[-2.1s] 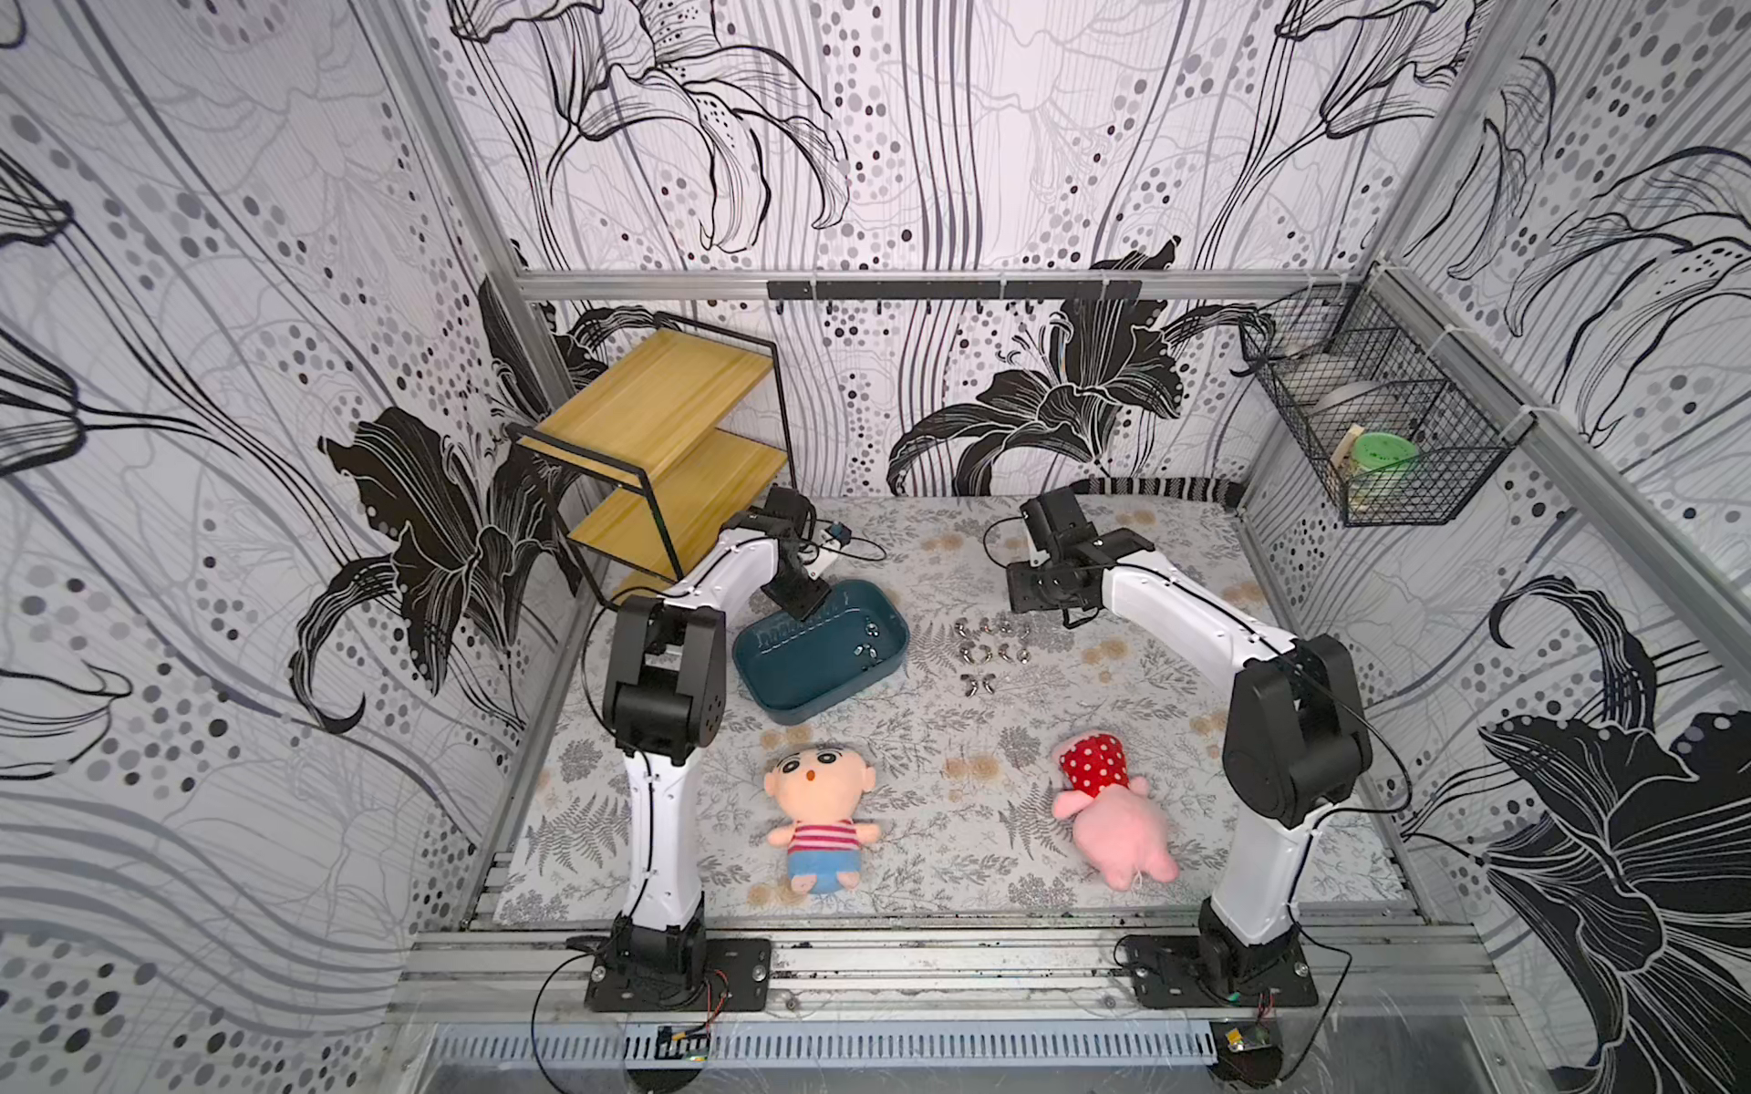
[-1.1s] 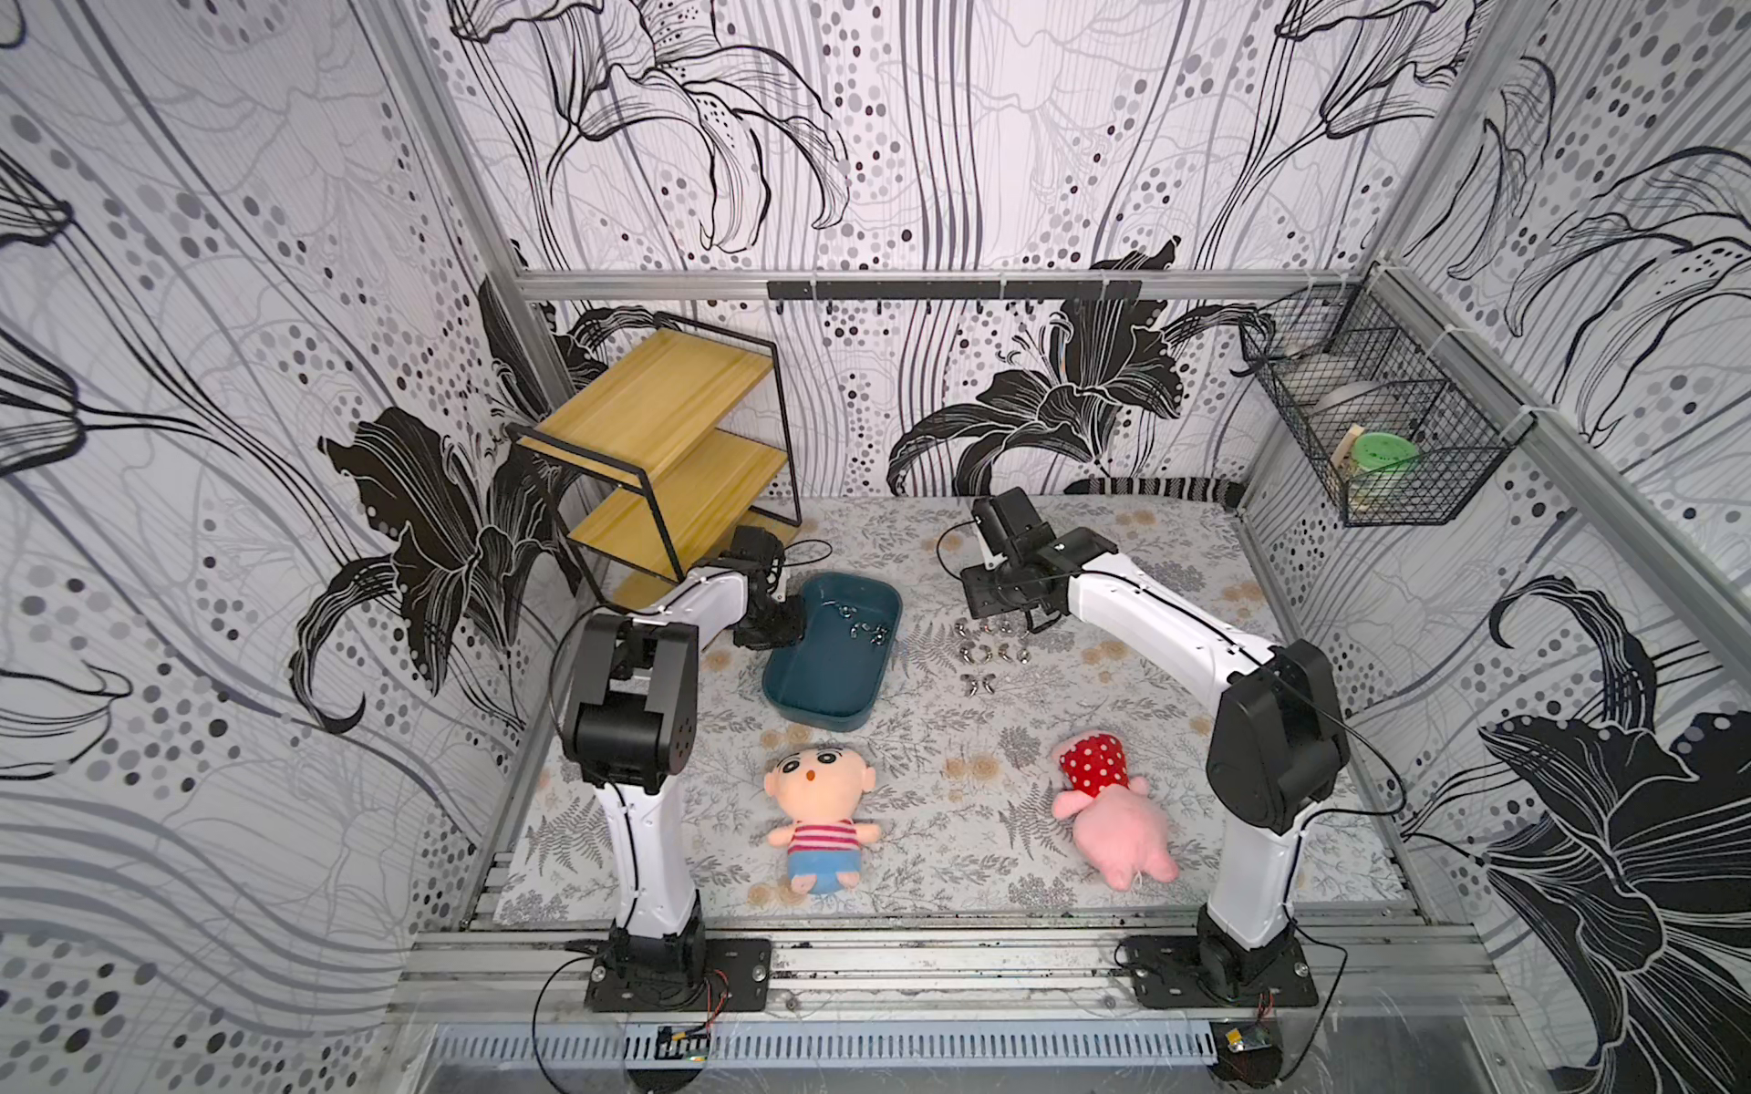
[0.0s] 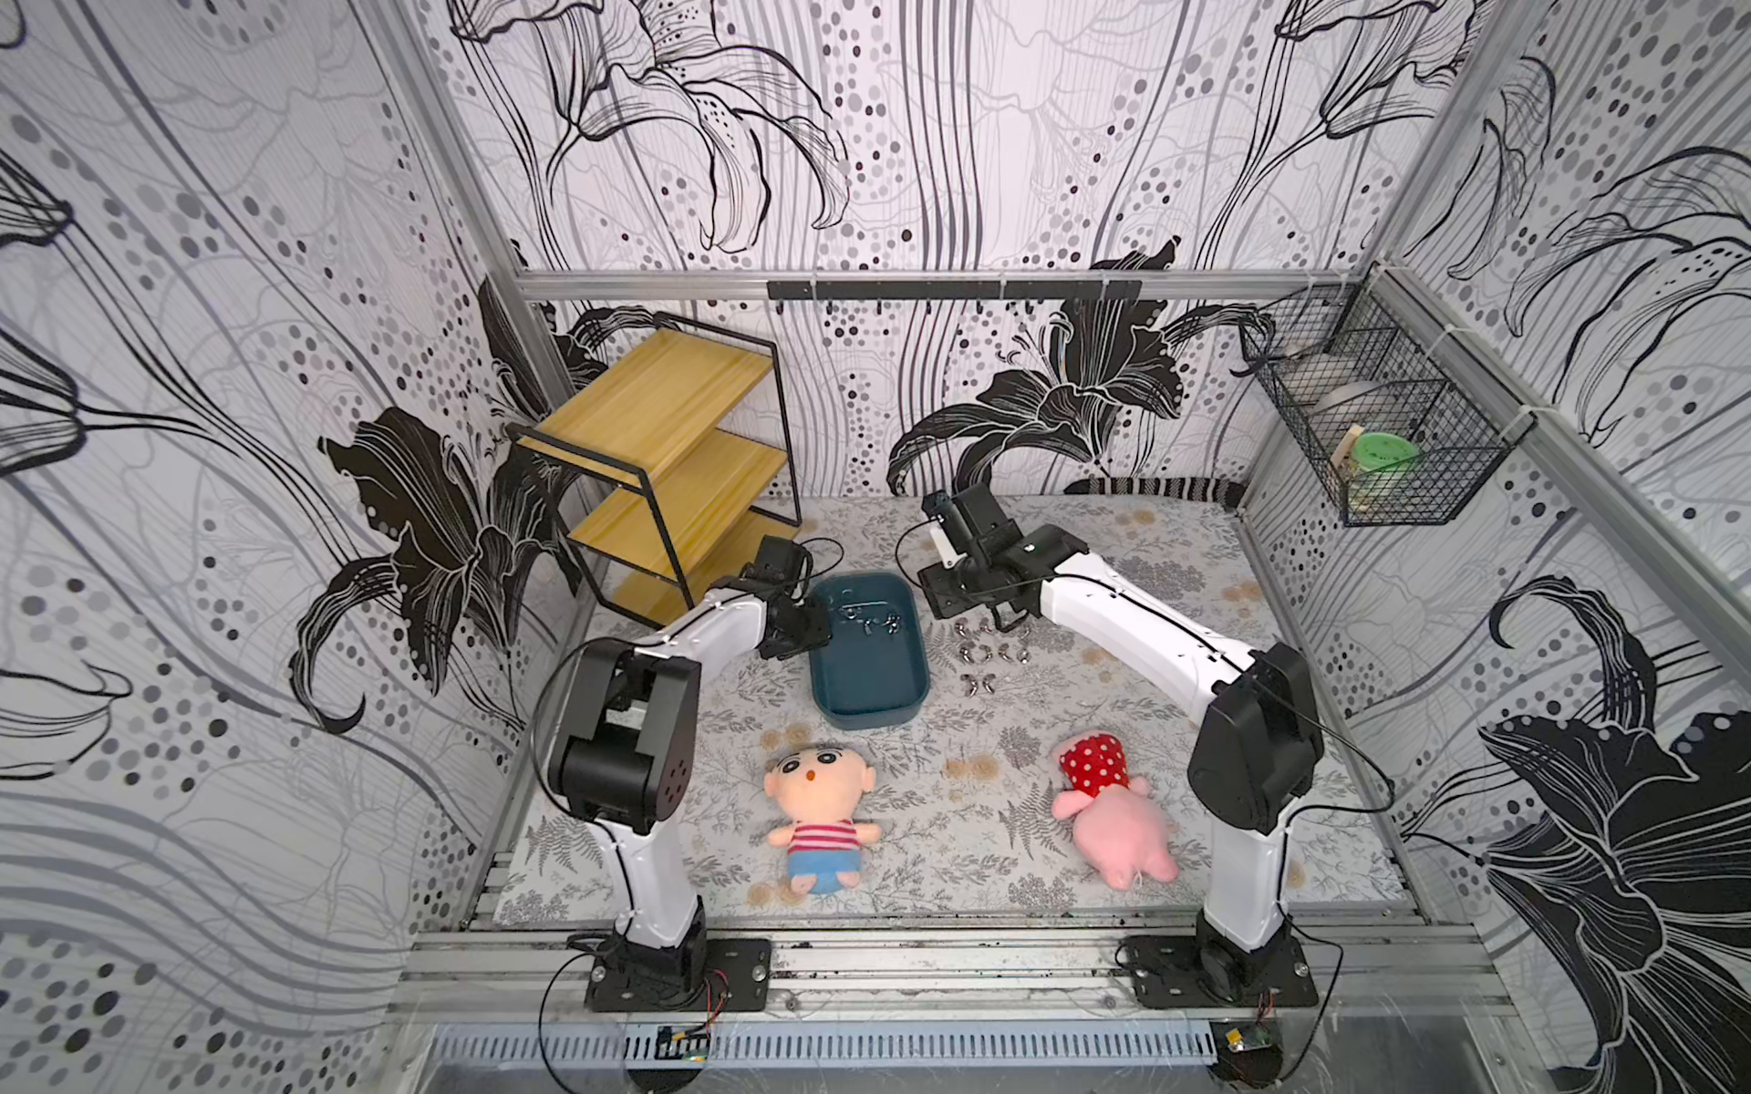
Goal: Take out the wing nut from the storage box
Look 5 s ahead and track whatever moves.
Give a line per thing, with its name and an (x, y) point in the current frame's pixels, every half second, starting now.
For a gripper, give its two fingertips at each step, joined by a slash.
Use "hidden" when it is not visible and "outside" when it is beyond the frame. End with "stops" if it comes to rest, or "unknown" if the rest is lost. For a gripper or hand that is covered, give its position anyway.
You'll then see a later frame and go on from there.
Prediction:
metal wing nut: (851, 613) (851, 613) (851, 613) (851, 613) (851, 613) (851, 613) (853, 615) (861, 612) (881, 599) (980, 635) (1004, 681)
left gripper: (810, 643)/(823, 637) (747, 613)/(766, 599) (755, 629)/(774, 615) (755, 632)/(774, 618) (755, 632)/(774, 618) (755, 632)/(774, 618) (755, 632)/(774, 618) (755, 632)/(774, 618) (766, 632)/(785, 618) (785, 624)/(804, 613) (788, 618)/(807, 607)
right gripper: (930, 610)/(947, 615) (870, 610)/(886, 621) (856, 615)/(873, 626) (849, 615)/(866, 626) (846, 613)/(863, 624) (845, 613)/(860, 621) (850, 613)/(859, 621) (858, 609)/(866, 617) (878, 596)/(886, 604) (977, 632)/(985, 640) (1001, 678)/(1010, 686)

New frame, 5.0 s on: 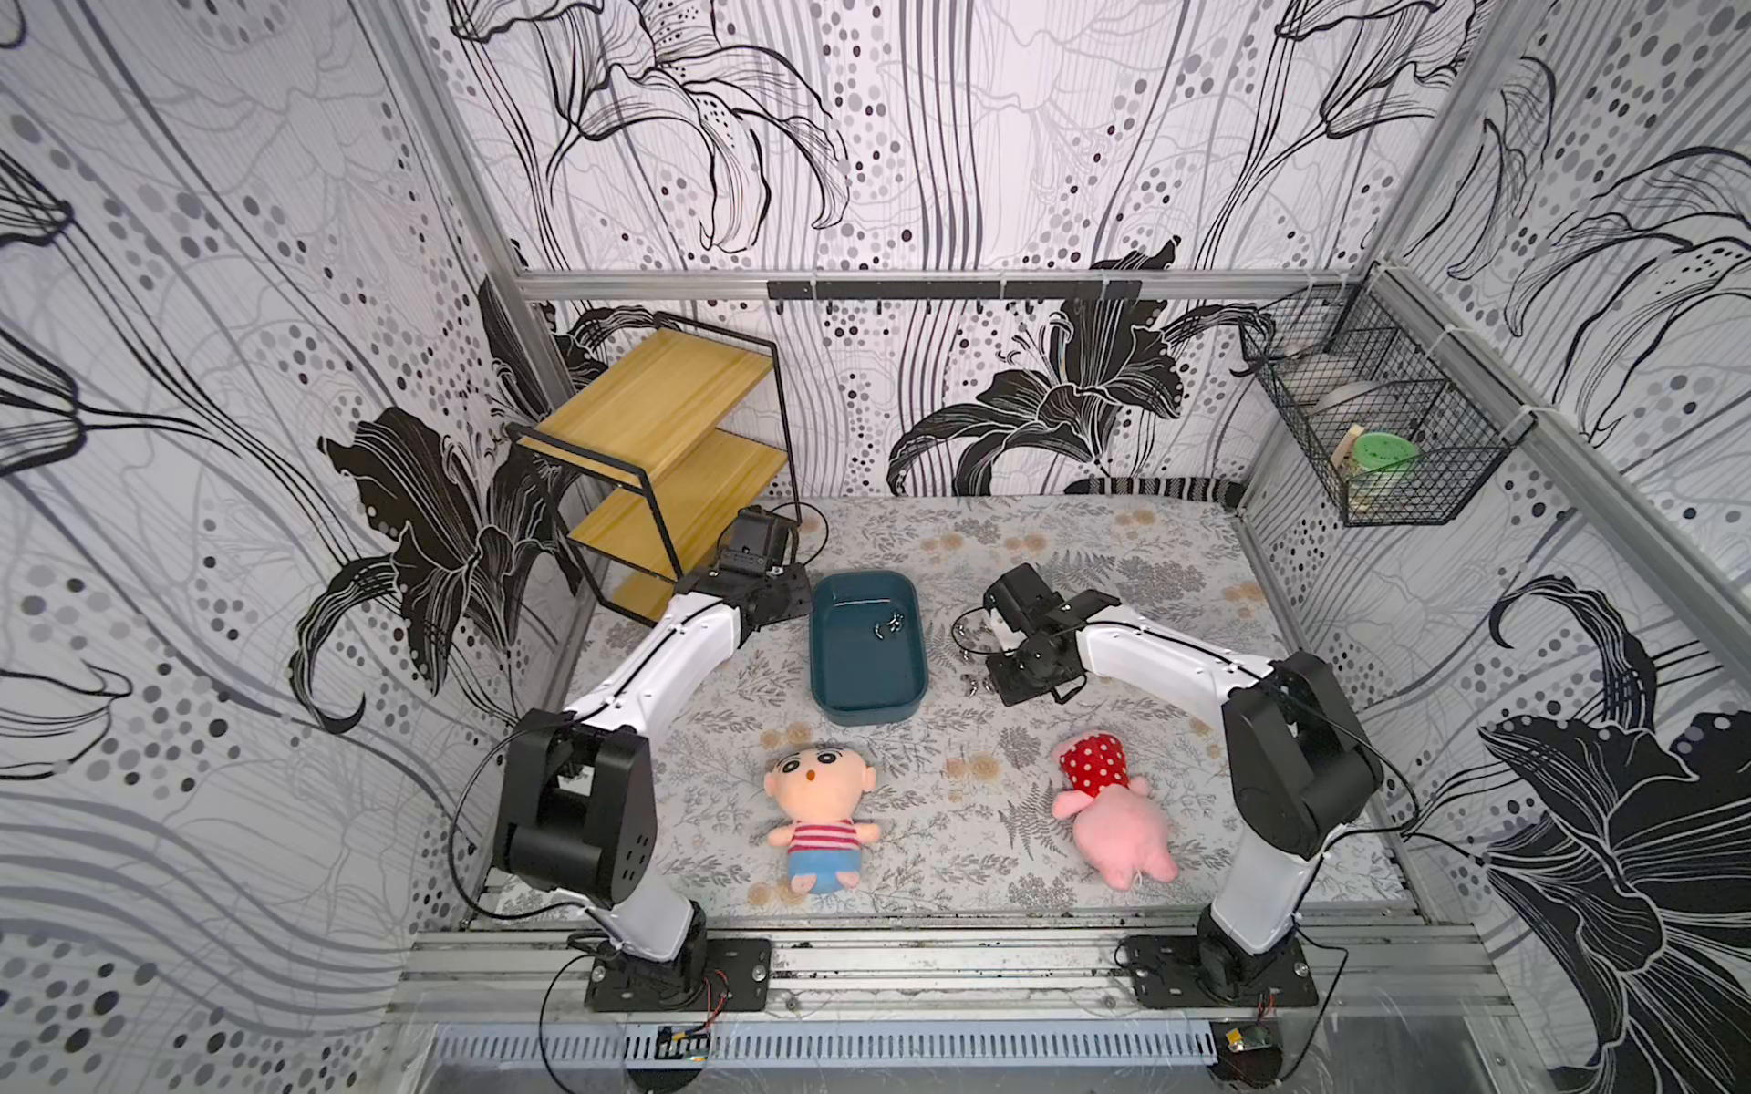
right gripper: (1001, 678)/(1010, 686) (1004, 681)/(1012, 689) (1003, 681)/(1013, 690) (995, 671)/(1012, 681) (956, 630)/(972, 637) (878, 632)/(895, 637) stops

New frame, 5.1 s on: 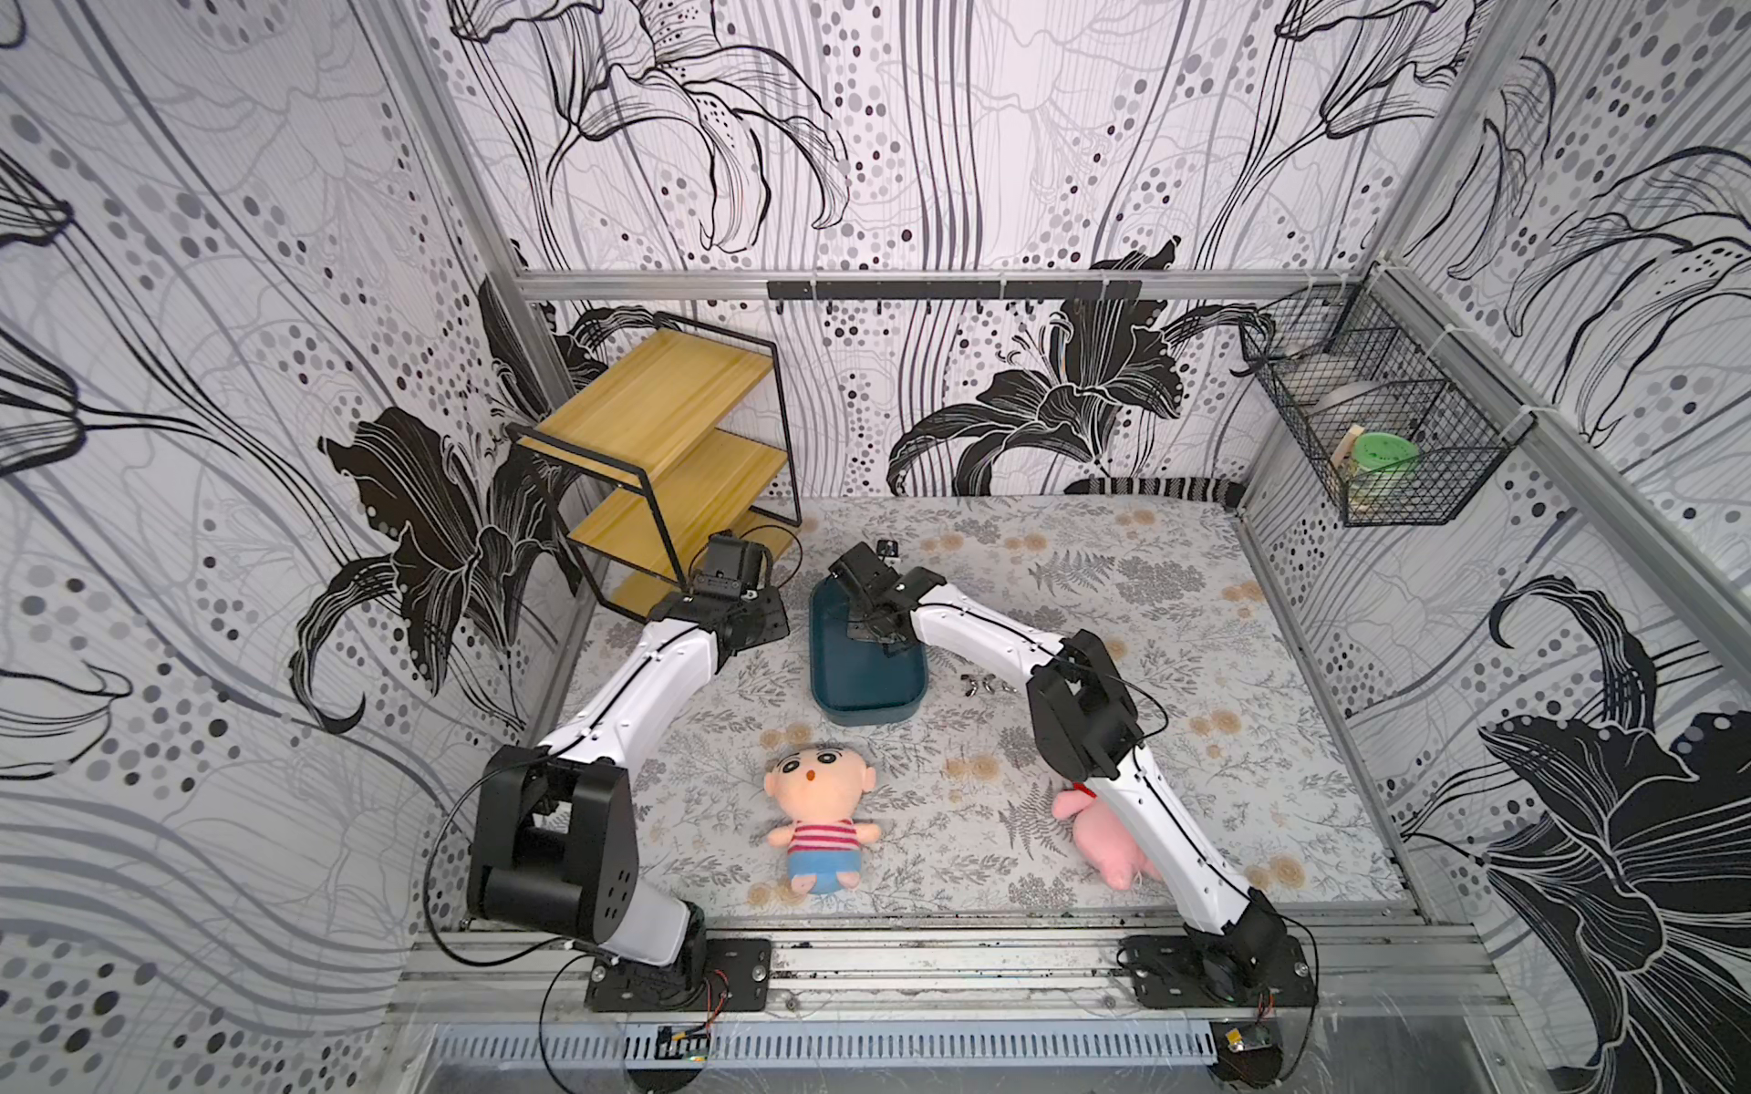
metal wing nut: (881, 629) (884, 629) (914, 623) (1006, 650) (1026, 682) stops
left gripper: (763, 643)/(785, 632) (763, 643)/(785, 632) (775, 638)/(797, 630) (791, 626)/(813, 618) (804, 615)/(826, 607) (804, 615)/(826, 607) (804, 615)/(826, 607) (804, 615)/(826, 607) (804, 615)/(826, 607) (796, 620)/(817, 612) (776, 630)/(798, 621)
right gripper: (875, 632)/(886, 632) (878, 629)/(889, 632) (908, 622)/(919, 625) (1001, 648)/(1012, 651) (1020, 682)/(1032, 685) (1020, 684)/(1032, 686) (1020, 686)/(1033, 686) (1019, 685)/(1035, 686) (988, 653)/(1007, 656) (917, 611)/(936, 614) (879, 630)/(898, 632)

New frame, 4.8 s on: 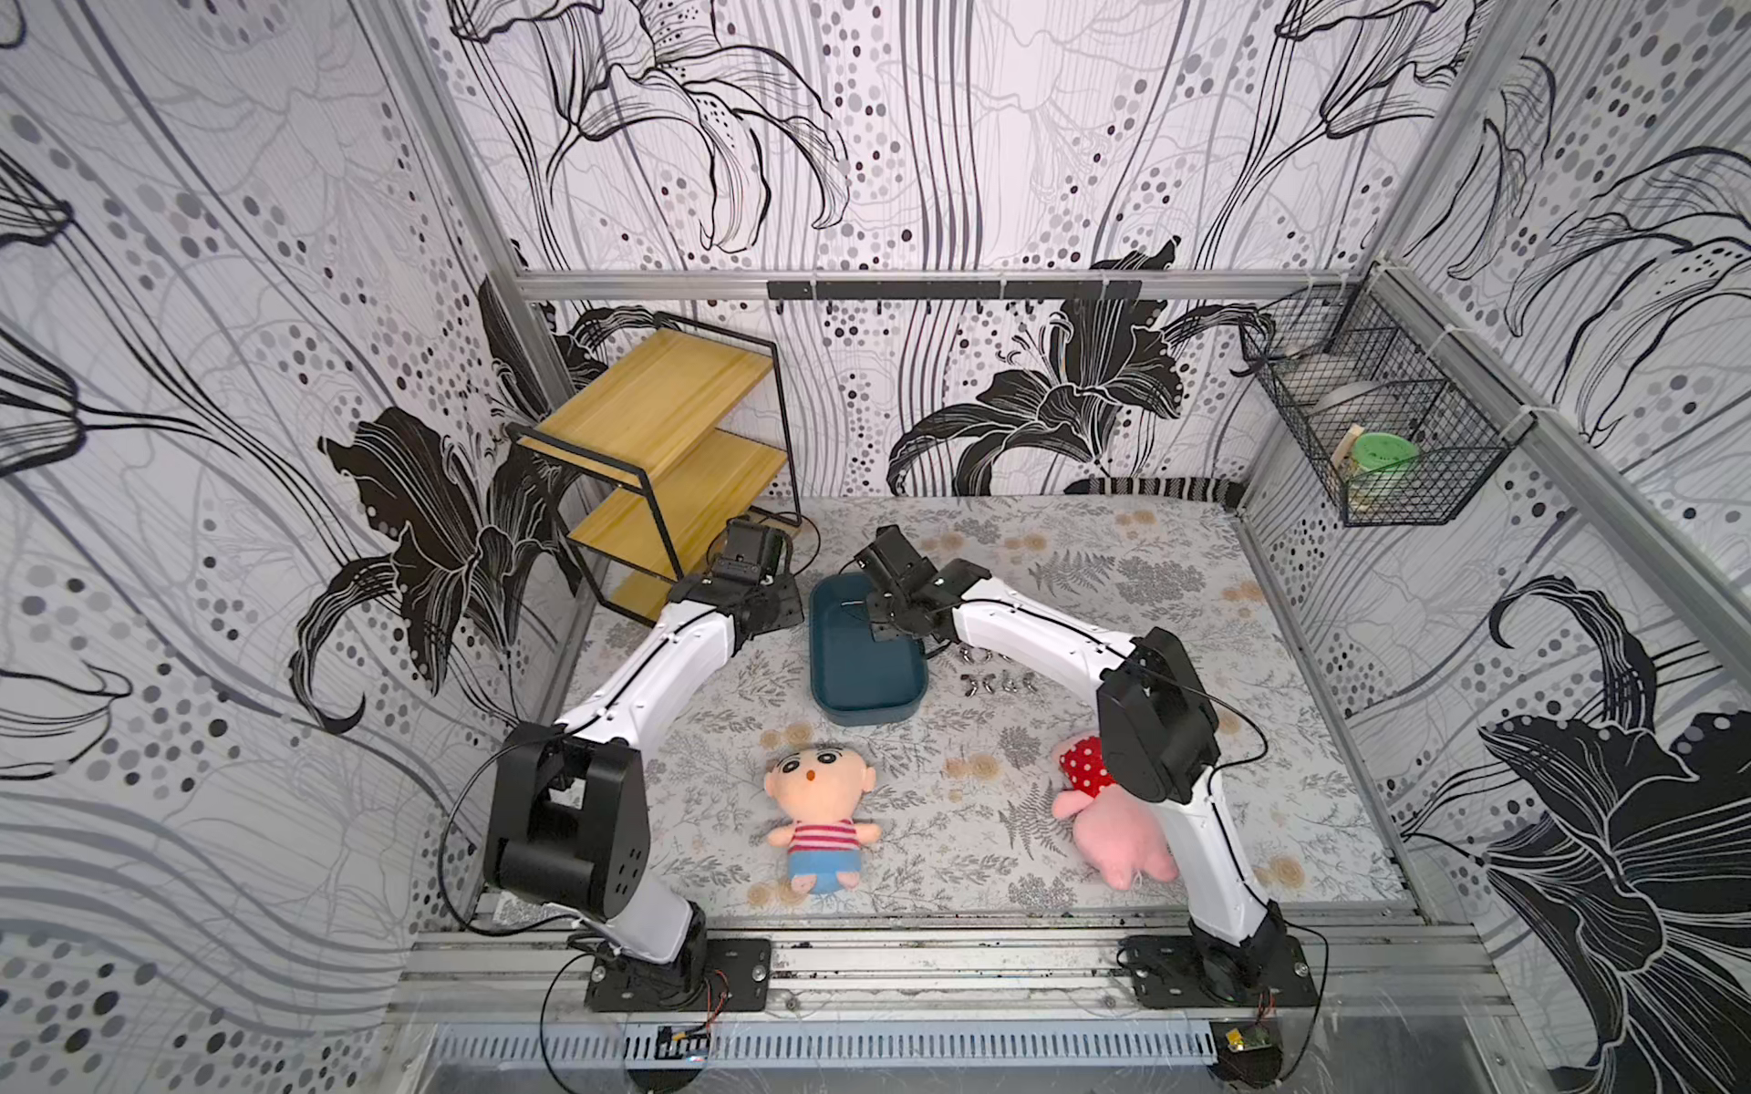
metal wing nut: (895, 626) (895, 626) (895, 626) (895, 626) (895, 626) (895, 626) (893, 625) (898, 627) (955, 655) (971, 697) (976, 716)
right gripper: (878, 629)/(897, 632) (880, 632)/(899, 633) (881, 635)/(900, 635) (881, 632)/(900, 632) (886, 632)/(900, 632) (889, 632)/(900, 632) (888, 630)/(899, 630) (892, 627)/(903, 629) (950, 655)/(961, 658) (966, 697)/(977, 700) (970, 716)/(981, 718)

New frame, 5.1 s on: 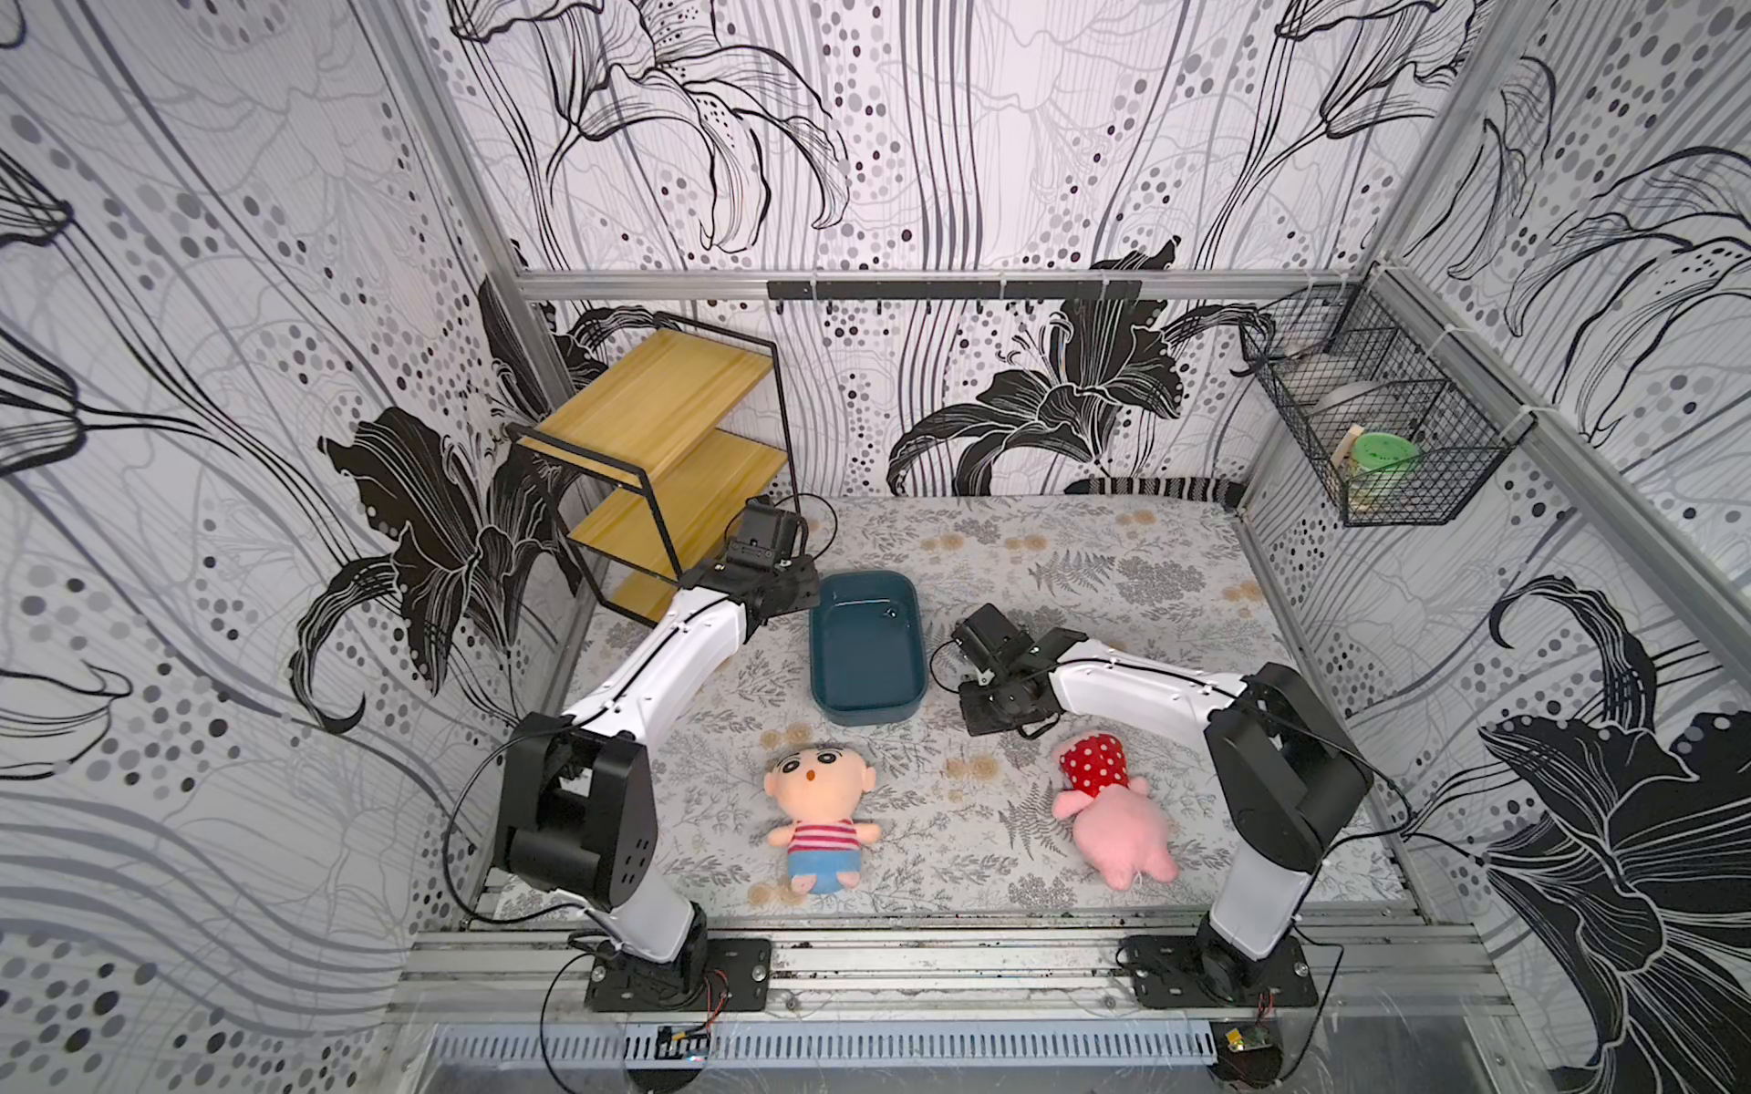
left gripper: (793, 610)/(815, 602) (793, 610)/(815, 602) (793, 610)/(815, 602) (793, 610)/(815, 602) (790, 613)/(811, 604) (773, 625)/(795, 614) (767, 630)/(788, 619) (762, 631)/(784, 620) (758, 632)/(780, 622) (761, 633)/(783, 624) (805, 625)/(826, 617)
right gripper: (971, 719)/(982, 722) (968, 714)/(980, 717) (966, 714)/(982, 719) (953, 688)/(972, 693) (913, 626)/(932, 629) (878, 624)/(897, 627) (881, 623)/(900, 628) (885, 622)/(905, 626) (891, 621)/(908, 624) (894, 616)/(907, 620) (925, 596)/(938, 602)

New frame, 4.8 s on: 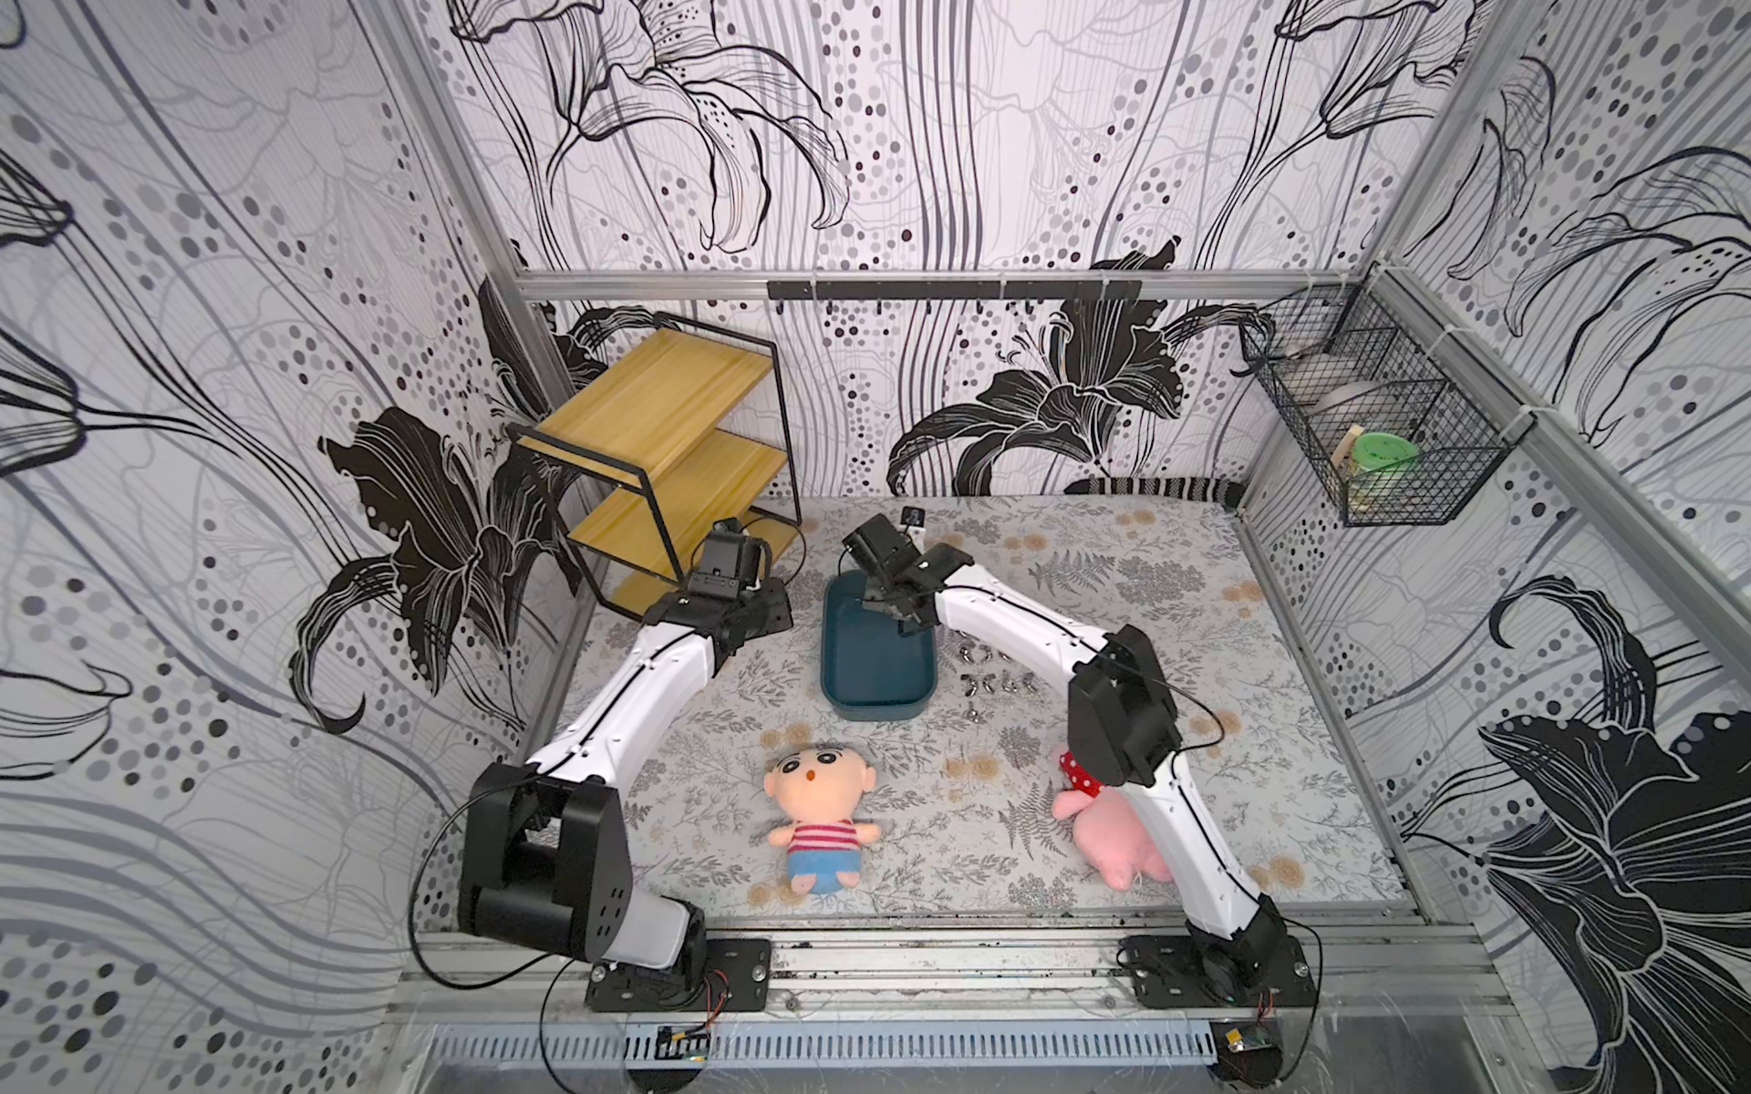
metal wing nut: (906, 613) (906, 613) (906, 613) (906, 613) (906, 613) (906, 613) (906, 613) (902, 608) (934, 637) (990, 692) (1000, 715)
left gripper: (766, 632)/(788, 624) (865, 615)/(884, 607) (890, 613)/(909, 607) (900, 616)/(919, 611) (900, 618)/(918, 614) (901, 617)/(916, 614) (903, 615)/(914, 613) (898, 610)/(909, 608) (928, 640)/(939, 637) (985, 695)/(996, 692) (994, 718)/(1005, 715)
right gripper: (892, 610)/(906, 615) (974, 574)/(988, 583) (1011, 576)/(1027, 585) (1022, 577)/(1039, 585) (1019, 577)/(1036, 585) (1018, 577)/(1034, 585) (1016, 579)/(1033, 587) (1015, 586)/(1032, 595) (1040, 588)/(1056, 596) (1081, 583)/(1097, 591) (1079, 584)/(1096, 592)

